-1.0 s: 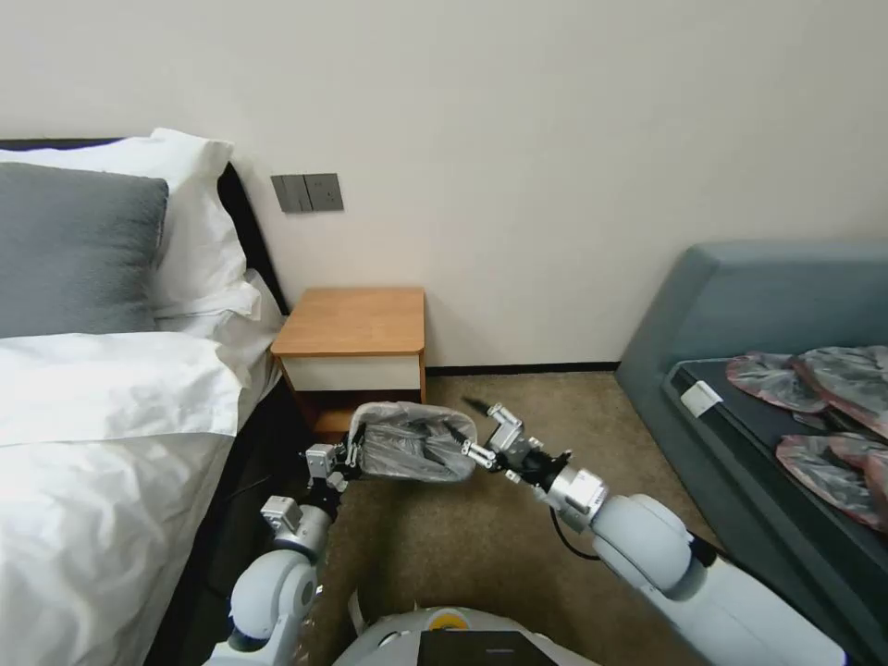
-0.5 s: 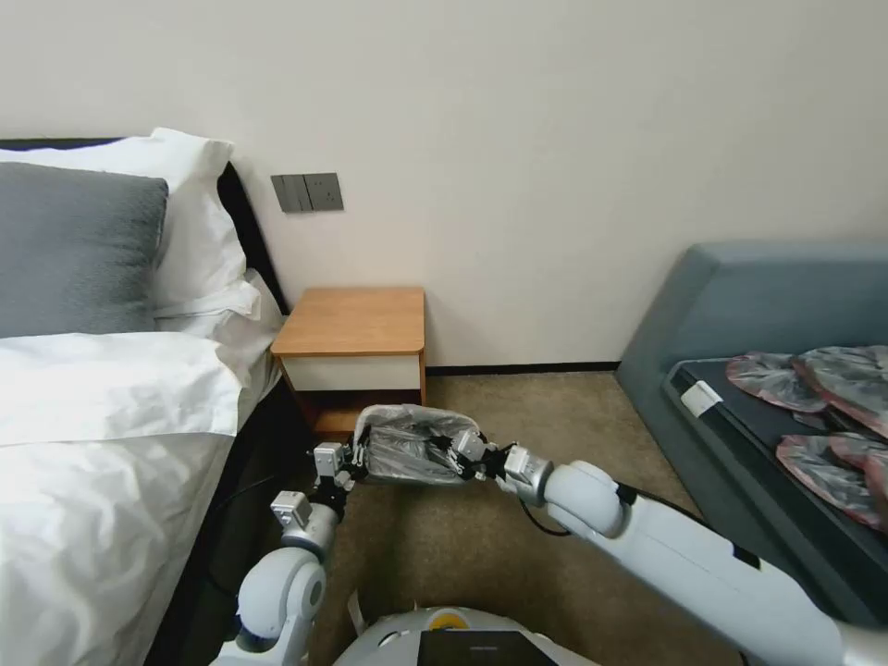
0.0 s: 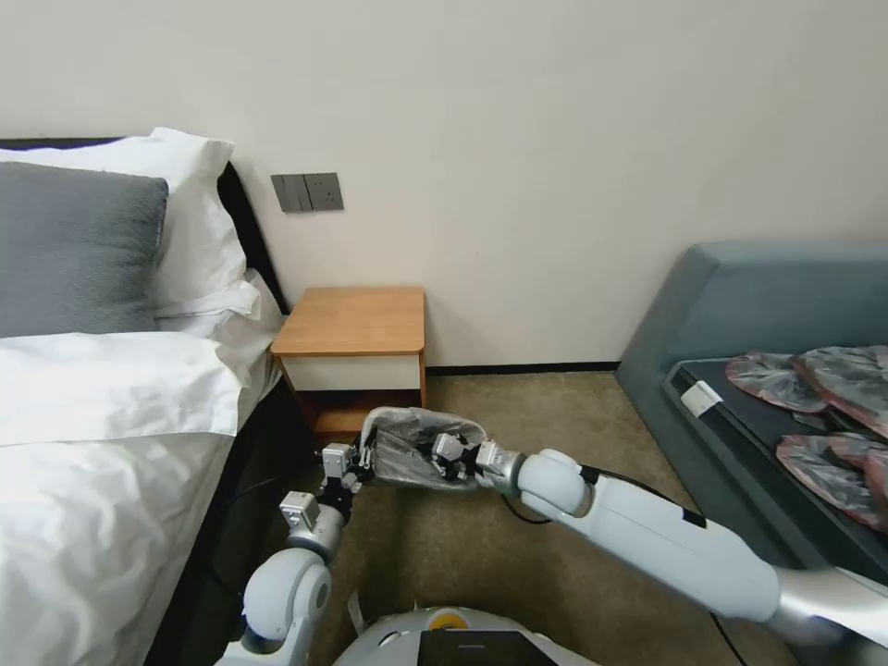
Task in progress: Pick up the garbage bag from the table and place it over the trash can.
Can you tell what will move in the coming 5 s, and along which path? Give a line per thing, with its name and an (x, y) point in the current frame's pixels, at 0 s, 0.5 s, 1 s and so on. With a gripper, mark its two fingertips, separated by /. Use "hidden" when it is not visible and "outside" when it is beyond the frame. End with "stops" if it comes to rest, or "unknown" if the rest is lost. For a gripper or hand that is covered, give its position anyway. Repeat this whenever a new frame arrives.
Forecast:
translucent garbage bag: (423, 448) (429, 450) (427, 452) (426, 460) (422, 477) (425, 482) stops
green trash can: (423, 451) (429, 453) (427, 455) (426, 463) (422, 480) (425, 485) stops
left gripper: (372, 430)/(377, 427) (376, 429)/(382, 426) (373, 429)/(379, 427) (372, 441)/(378, 439) (368, 461)/(374, 459) (372, 468)/(377, 466) (375, 475)/(381, 473) (369, 472)/(381, 471) (349, 455)/(376, 454) (329, 438)/(370, 437) (322, 440)/(365, 438)
right gripper: (415, 456)/(418, 444) (406, 460)/(410, 449) (414, 459)/(418, 447) (431, 443)/(440, 428) (430, 430)/(450, 414) (425, 440)/(452, 418) (420, 451)/(454, 422) (425, 454)/(465, 424) (448, 443)/(489, 423) (470, 433)/(513, 422) (490, 428)/(537, 424)

